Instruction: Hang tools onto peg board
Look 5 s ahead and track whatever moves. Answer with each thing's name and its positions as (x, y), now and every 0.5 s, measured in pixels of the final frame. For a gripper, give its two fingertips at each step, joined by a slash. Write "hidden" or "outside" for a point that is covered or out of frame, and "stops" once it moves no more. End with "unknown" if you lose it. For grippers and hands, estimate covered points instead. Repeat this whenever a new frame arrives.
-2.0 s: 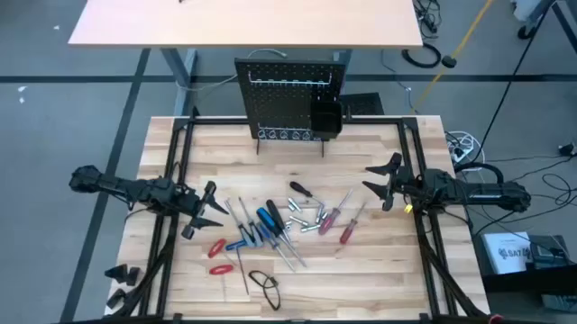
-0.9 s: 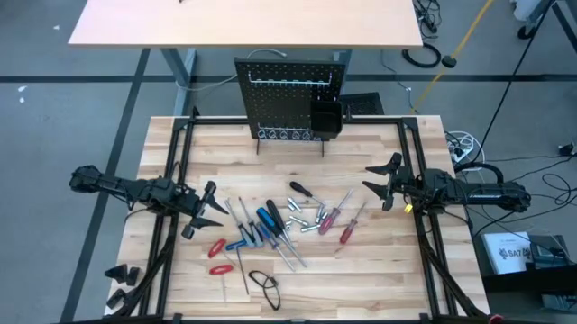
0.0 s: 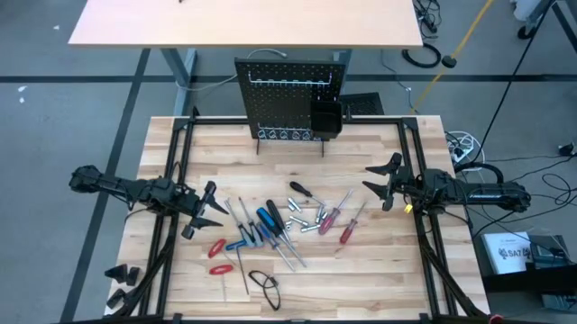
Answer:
robot's left gripper: (229, 215)/(223, 226) (229, 215)/(223, 226) (229, 215)/(223, 226) (229, 215)/(223, 227) (229, 215)/(223, 227) (229, 214)/(224, 226) (230, 211)/(226, 223) (230, 206)/(227, 219) (227, 206)/(222, 218) (229, 199)/(225, 210) (230, 185)/(229, 196)
robot's right gripper: (362, 182)/(365, 170) (362, 182)/(365, 170) (362, 182)/(365, 170) (362, 182)/(365, 170) (362, 182)/(365, 170) (362, 181)/(365, 169) (364, 175)/(367, 164) (366, 176)/(367, 164) (348, 171)/(351, 157) (329, 193)/(328, 178) (320, 211)/(316, 195)

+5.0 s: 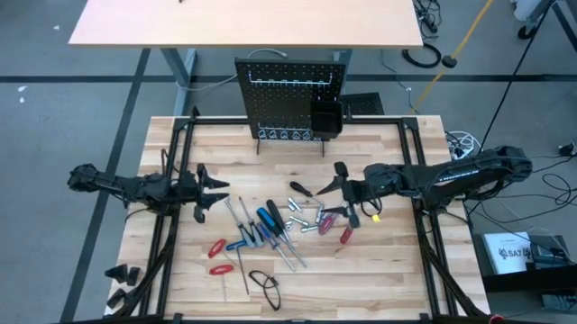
robot's left gripper: (230, 185)/(230, 195) (227, 182)/(227, 182) (231, 179)/(231, 179) (236, 183)/(236, 184) (235, 180)/(236, 182) (239, 181)/(240, 183) (247, 194)/(247, 196) (251, 200)/(251, 202) (246, 196)/(246, 199) (234, 195)/(234, 197) (231, 193)/(231, 195)
robot's right gripper: (319, 211)/(315, 196) (299, 223)/(296, 208) (300, 221)/(300, 207) (291, 229)/(293, 216) (297, 223)/(299, 210) (302, 219)/(305, 206) (304, 212)/(308, 199) (303, 206)/(306, 197) stops

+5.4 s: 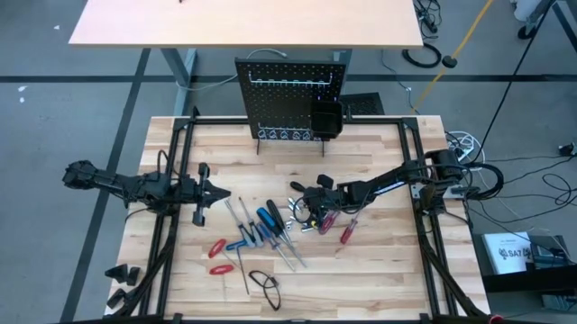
small silver socket: hidden hidden (314, 131) hidden hidden (327, 114) stops
robot's right gripper: (305, 204)/(305, 201) (300, 192)/(301, 189) (312, 128)/(315, 126) (326, 112)/(328, 110) (323, 115)/(332, 107) (313, 133)/(320, 123) (305, 190)/(309, 179) (296, 206)/(300, 197) (286, 214)/(291, 204) stops

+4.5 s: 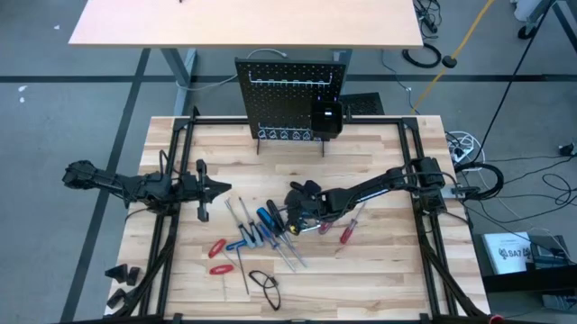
long silver socket: hidden hidden hidden hidden hidden hidden hidden hidden hidden (295, 179) (311, 125)
robot's right gripper: (288, 211)/(292, 202) (289, 212)/(295, 203) (291, 212)/(294, 206) (291, 214)/(295, 206) (290, 216)/(295, 205) (297, 217)/(301, 205) (298, 226)/(301, 214) (297, 228)/(300, 218) (299, 219)/(299, 218) (297, 187)/(297, 185) (315, 126)/(316, 124)

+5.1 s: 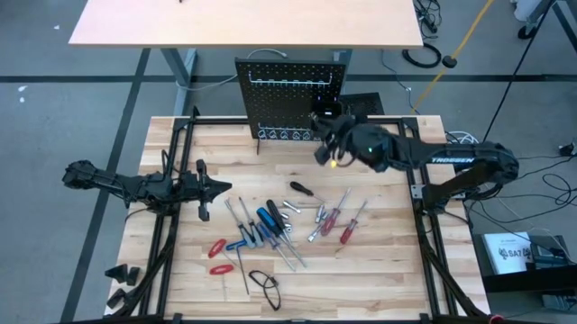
long silver socket: (314, 117) (318, 111) (322, 106) (325, 111) (327, 119) stops
robot's left gripper: (232, 185)/(232, 187) (232, 185)/(232, 187) (232, 185)/(232, 187) (232, 185)/(232, 187) (232, 185)/(232, 187) (232, 185)/(232, 187) (232, 185)/(232, 187) (234, 189)/(234, 191) (242, 194)/(242, 196) (251, 201)/(251, 211) (254, 205)/(253, 217)
robot's right gripper: (317, 121)/(318, 120) (325, 109)/(326, 108) (325, 111)/(327, 109) (324, 111)/(327, 109) (323, 112)/(329, 107) (315, 123)/(320, 117) (303, 178)/(304, 170) (297, 219)/(298, 211) (304, 224)/(304, 217) (312, 237)/(310, 230) (315, 245)/(312, 238)

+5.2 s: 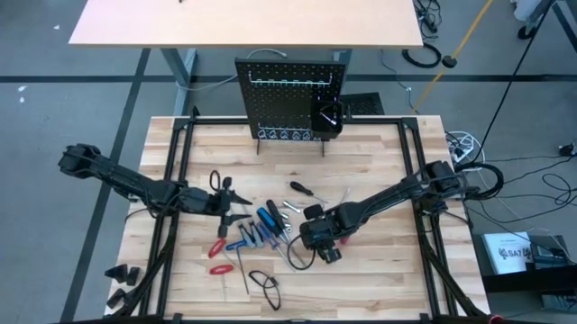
long silver socket: hidden hidden hidden (298, 186) (312, 147) (323, 117) (325, 111) (325, 125) stops
robot's left gripper: (253, 204)/(252, 215) (252, 199)/(252, 210) (252, 197)/(252, 208) (254, 194)/(254, 206) (253, 189)/(254, 200) (253, 189)/(254, 200) (253, 189)/(254, 200) (253, 189)/(254, 200) (253, 189)/(254, 200) (252, 184)/(255, 195) (254, 189)/(255, 200)
robot's right gripper: (315, 242)/(312, 235) (314, 242)/(311, 236) (299, 231)/(298, 229) (296, 203)/(296, 200) (311, 143)/(313, 141) (322, 115)/(324, 113) (323, 111)/(325, 109) (320, 114)/(328, 107) (314, 127)/(320, 119) (305, 178)/(307, 169) (291, 203)/(293, 195)

